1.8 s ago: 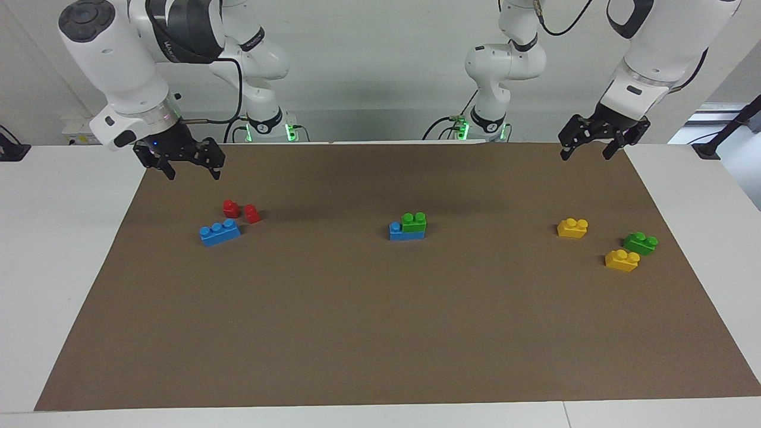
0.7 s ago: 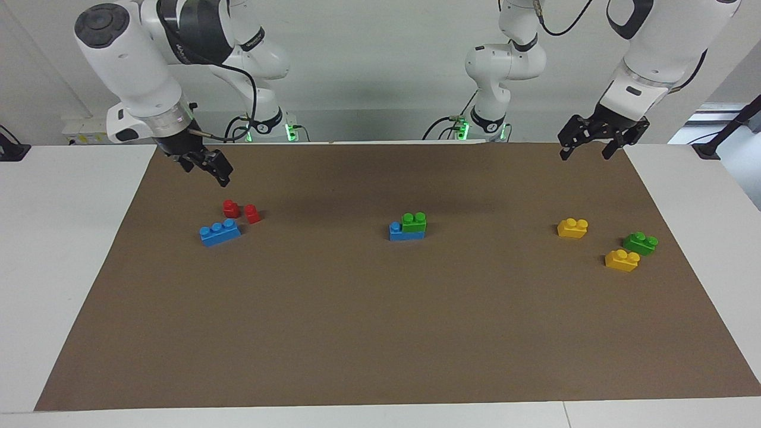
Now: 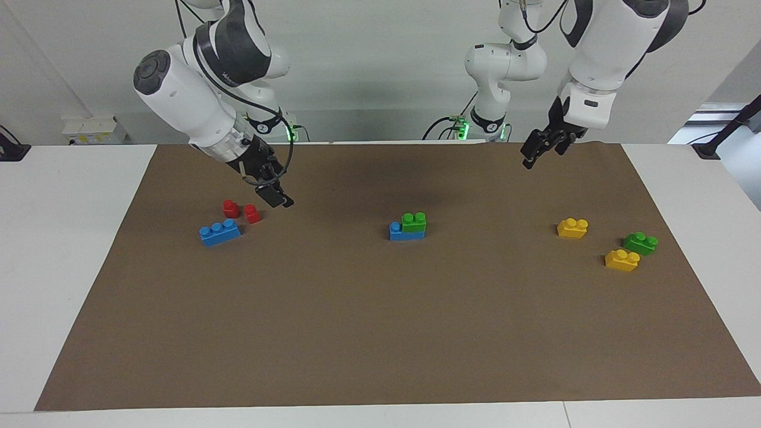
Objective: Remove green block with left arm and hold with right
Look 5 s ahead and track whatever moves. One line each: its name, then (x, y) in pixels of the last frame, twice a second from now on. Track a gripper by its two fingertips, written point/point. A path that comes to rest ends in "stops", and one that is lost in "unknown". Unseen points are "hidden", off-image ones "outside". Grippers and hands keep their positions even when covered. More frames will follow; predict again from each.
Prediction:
robot's left gripper: (529, 166)/(558, 153) (490, 171)/(515, 156) (465, 188)/(475, 167) (440, 213)/(440, 187) (430, 221)/(422, 196) (426, 228)/(415, 203) (418, 232)/(409, 207) (422, 233)/(412, 208) (422, 233)/(413, 208) (422, 231)/(418, 220) (422, 229)/(418, 220)
robot's right gripper: (284, 175)/(291, 204) (336, 192)/(338, 221) (356, 197)/(358, 224) (370, 203)/(372, 228) (381, 212)/(382, 236) (384, 216)/(386, 241) (391, 222)/(393, 247) (395, 228)/(397, 243) stops

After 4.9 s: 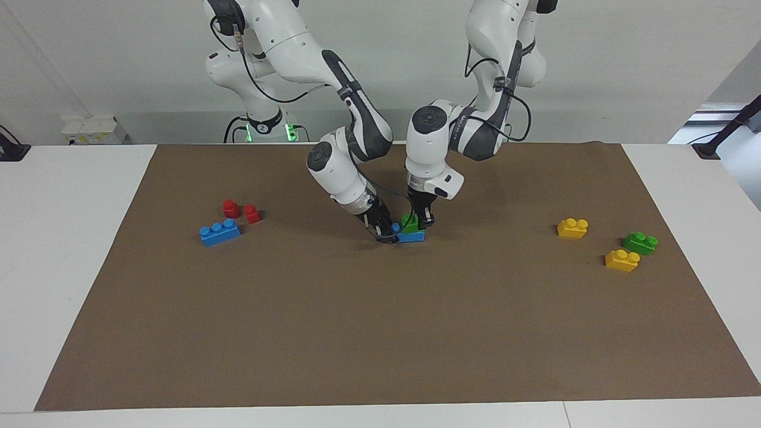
green block: (413, 222) (425, 218) (456, 224) (503, 229) (543, 237) (550, 251) (550, 262) stops
long blue block: (408, 234) (406, 236) (373, 247) (304, 256) (249, 262) stops
robot's left gripper: (422, 230)/(418, 220) (434, 224)/(430, 215) (469, 232)/(465, 222) (512, 240)/(510, 230) (556, 246)/(555, 236) (560, 261)/(561, 252) (560, 272)/(561, 261) (565, 278)/(568, 253) (576, 259)/(586, 234) (578, 218)/(605, 201) (575, 176)/(611, 169)
robot's right gripper: (395, 232)/(397, 241) (394, 234)/(395, 243) (354, 249)/(355, 260) (259, 265)/(258, 276) (238, 262)/(237, 273) (239, 258)/(238, 269) (237, 254)/(235, 272) (230, 247)/(228, 275) (206, 217)/(224, 236) (187, 178)/(222, 184) (176, 168)/(216, 168)

